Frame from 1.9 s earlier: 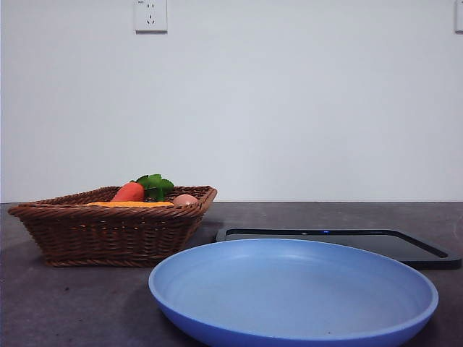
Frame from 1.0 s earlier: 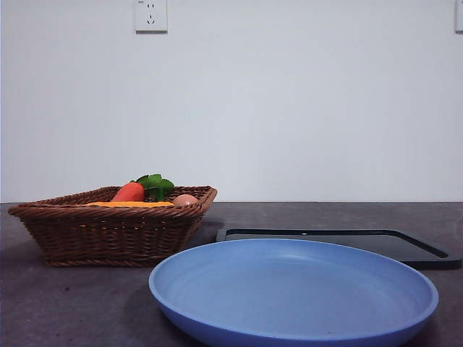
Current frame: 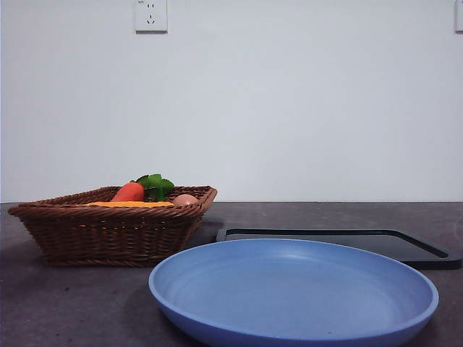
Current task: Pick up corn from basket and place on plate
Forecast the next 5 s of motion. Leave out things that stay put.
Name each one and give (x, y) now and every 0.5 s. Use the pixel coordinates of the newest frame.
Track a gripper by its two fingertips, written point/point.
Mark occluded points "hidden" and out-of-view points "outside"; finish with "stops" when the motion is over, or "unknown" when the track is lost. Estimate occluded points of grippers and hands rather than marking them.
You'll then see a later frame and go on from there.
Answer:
blue plate: (293, 294) (293, 294) (293, 294) (295, 295) (309, 293) (323, 184) (332, 123) (335, 117) (334, 116) (333, 114) (330, 119)
orange-yellow corn cob: (126, 215) (126, 215) (126, 215) (126, 215) (126, 215) (126, 215) (126, 215) (126, 213) (124, 213) (119, 206) (136, 133)
left gripper: outside outside outside outside (29, 35)/(33, 33) (67, 105)/(94, 96) (112, 183)/(139, 183) (125, 209)/(143, 219) (126, 218)/(141, 229) (123, 213)/(136, 223) (140, 135)/(162, 142)
right gripper: outside (429, 116)/(458, 142) (389, 205)/(421, 221) (368, 266)/(392, 273) (385, 266)/(393, 269) (401, 165)/(409, 170) (420, 110)/(427, 117) (426, 105)/(433, 111) (424, 104)/(432, 110) (420, 102)/(427, 108) (413, 106)/(420, 112)

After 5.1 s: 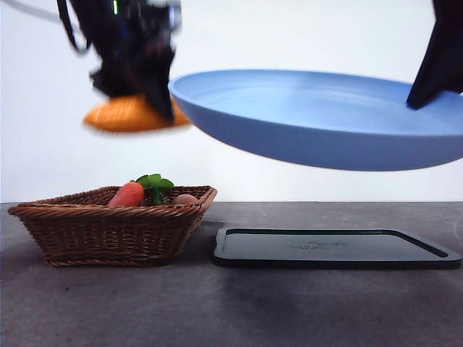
blue plate: (329, 120) (294, 171) (278, 190) (275, 189) (287, 186) (321, 190) (323, 233) stops
orange-yellow corn cob: (141, 114) (189, 64) (235, 105) (256, 162) (299, 176) (331, 185) (332, 226) stops
left gripper: (145, 116)/(169, 121) (200, 84)/(223, 61) (241, 117)/(273, 108) (249, 153)/(296, 154) (262, 96)/(305, 66) (258, 24)/(298, 0) (254, 25)/(294, 0) (250, 27)/(287, 0) (255, 19)/(274, 1) (260, 11)/(266, 8) (286, 4)/(291, 1)
right gripper: (411, 107)/(418, 114) (374, 162)/(381, 168) (359, 184)/(365, 189) (356, 183)/(363, 188) (369, 178)/(376, 183) (391, 183)/(396, 187) (388, 229)/(394, 233) (388, 211)/(416, 230) (436, 55)/(449, 64) (461, 2)/(462, 6) (451, 1)/(458, 3)

